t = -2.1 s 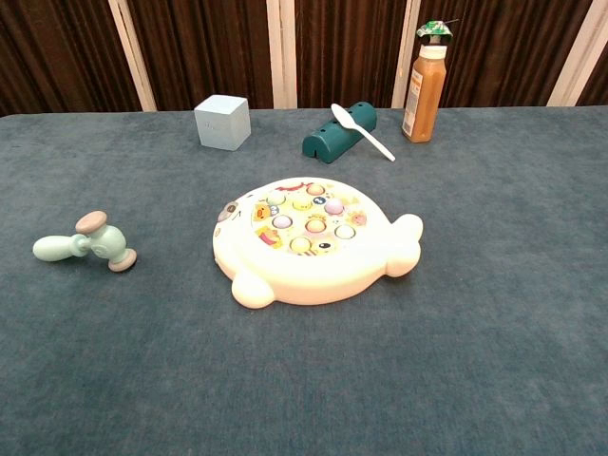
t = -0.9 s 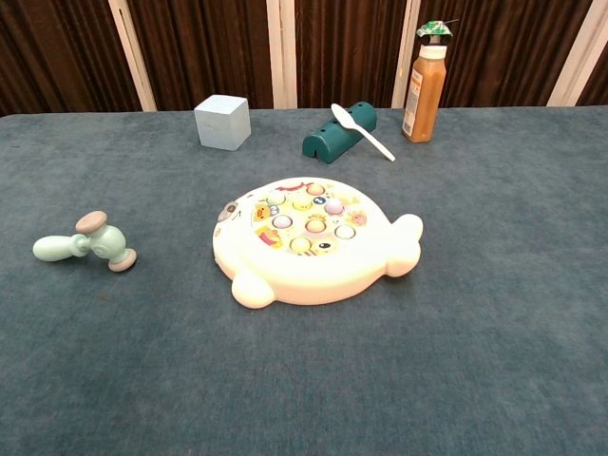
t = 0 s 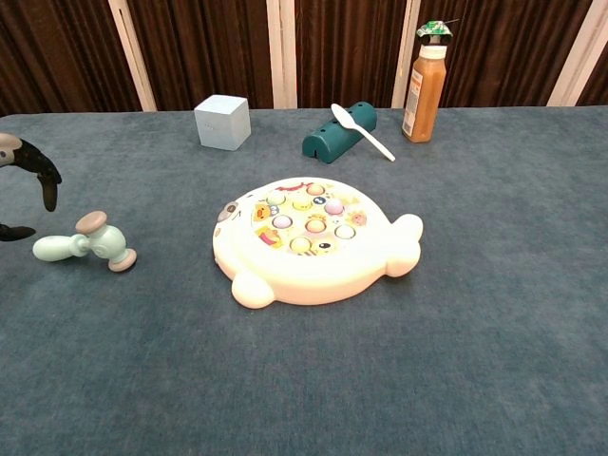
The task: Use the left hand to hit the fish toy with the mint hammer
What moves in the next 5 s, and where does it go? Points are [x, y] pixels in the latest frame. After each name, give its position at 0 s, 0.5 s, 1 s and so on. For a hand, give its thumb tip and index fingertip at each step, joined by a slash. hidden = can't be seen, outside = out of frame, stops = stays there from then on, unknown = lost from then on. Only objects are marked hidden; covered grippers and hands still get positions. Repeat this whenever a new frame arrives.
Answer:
mint toy hammer: [89, 244] [89, 244] [89, 244] [90, 244] [90, 240] [96, 220] [128, 188] [196, 155] [233, 152] [242, 159] [239, 165]
left robot hand: [34, 231]/[50, 209] [73, 242]/[85, 220] [88, 249]/[100, 225] [91, 250]/[102, 228] [93, 246]/[101, 225] [102, 225]/[108, 203] [134, 193]/[139, 172] [202, 161]/[208, 141] [240, 157]/[247, 137] [249, 164]/[256, 144] [245, 170]/[253, 150]

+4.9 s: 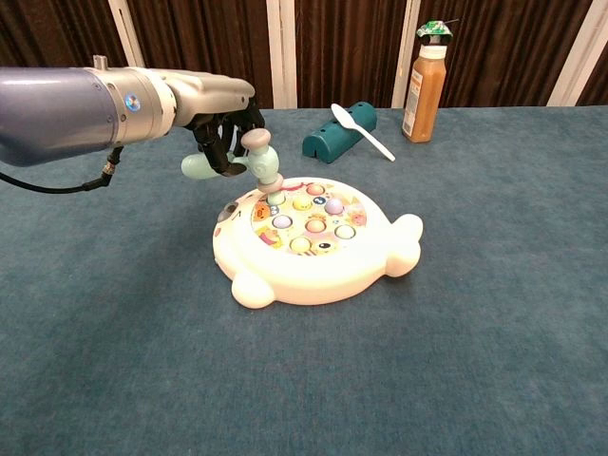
mint toy hammer: [238, 162] [241, 174] [257, 160] [272, 169] [273, 171] [248, 150] [133, 177] [84, 219] [99, 232] [99, 240] [98, 244]
left robot hand: [245, 168]/[253, 147] [247, 179]/[254, 159] [264, 165]/[272, 144] [279, 175]/[288, 155] [282, 178]/[290, 157] [254, 156]/[263, 135] [138, 183]/[145, 161] [91, 225]/[98, 203] [106, 239]/[113, 217] [106, 247]/[113, 225] [98, 255]/[112, 230]

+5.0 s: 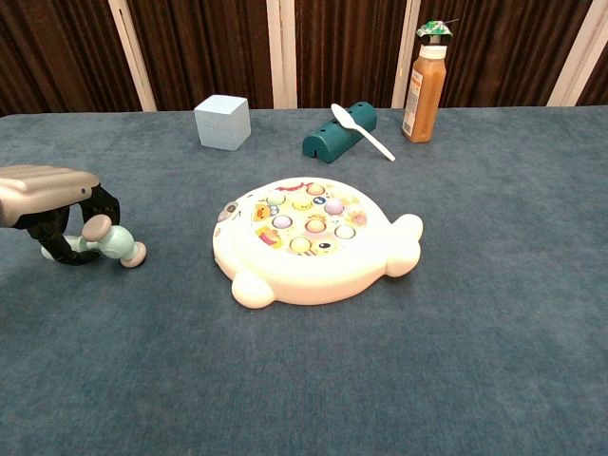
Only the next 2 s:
left robot hand: [98, 255]/[112, 230] [95, 254]/[111, 228] [101, 247]/[117, 221] [92, 245]/[113, 213] [8, 218]/[57, 107]

